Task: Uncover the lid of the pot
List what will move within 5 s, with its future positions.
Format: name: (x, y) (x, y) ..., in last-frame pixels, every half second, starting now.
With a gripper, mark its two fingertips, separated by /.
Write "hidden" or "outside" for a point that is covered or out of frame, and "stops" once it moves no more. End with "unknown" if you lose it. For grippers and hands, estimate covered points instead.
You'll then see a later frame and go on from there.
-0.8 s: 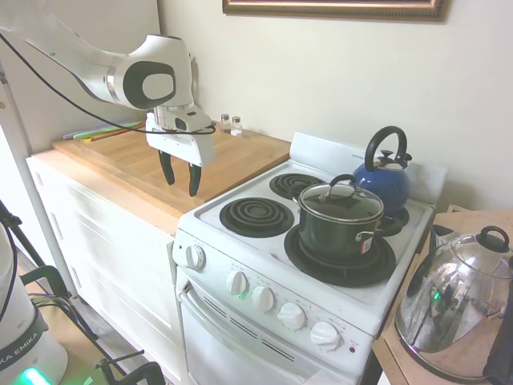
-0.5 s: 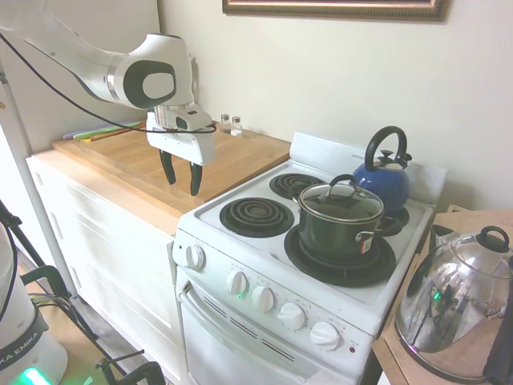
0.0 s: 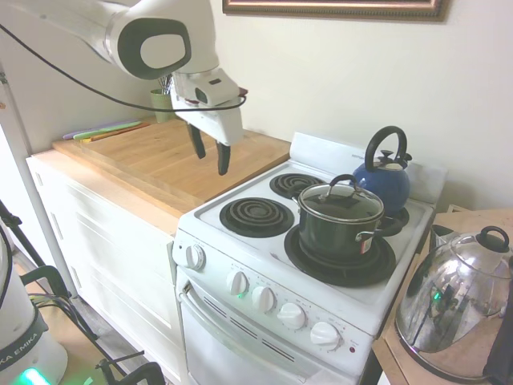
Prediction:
glass pot lid with black handle: (341, 201) (341, 201) (341, 201) (341, 201) (341, 201) (341, 199) (340, 199) (341, 198) (344, 185) (308, 153) (262, 138)
gripper: (219, 172)/(199, 158) (279, 182)/(261, 159) (331, 174)/(316, 150) (352, 189)/(340, 166) (354, 185)/(342, 167) (347, 184)/(340, 174) (344, 185)/(342, 183) (345, 185)/(345, 184) (353, 171)/(353, 171) (327, 141)/(327, 141) (229, 103)/(229, 103)

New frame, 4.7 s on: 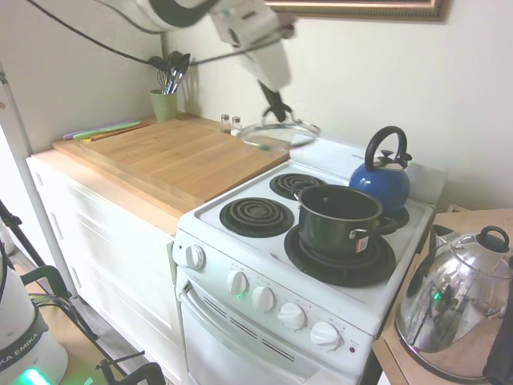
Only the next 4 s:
glass pot lid with black handle: (279, 134) (248, 142) (216, 150) (207, 155) (212, 159) (217, 163) stops
gripper: (286, 118)/(286, 118) (198, 108)/(198, 108) (195, 138)/(195, 138) (212, 142)/(211, 142) (216, 149)/(215, 149) (218, 153)/(218, 153) (218, 153)/(218, 153) (222, 153)/(217, 152) (223, 149)/(211, 147)

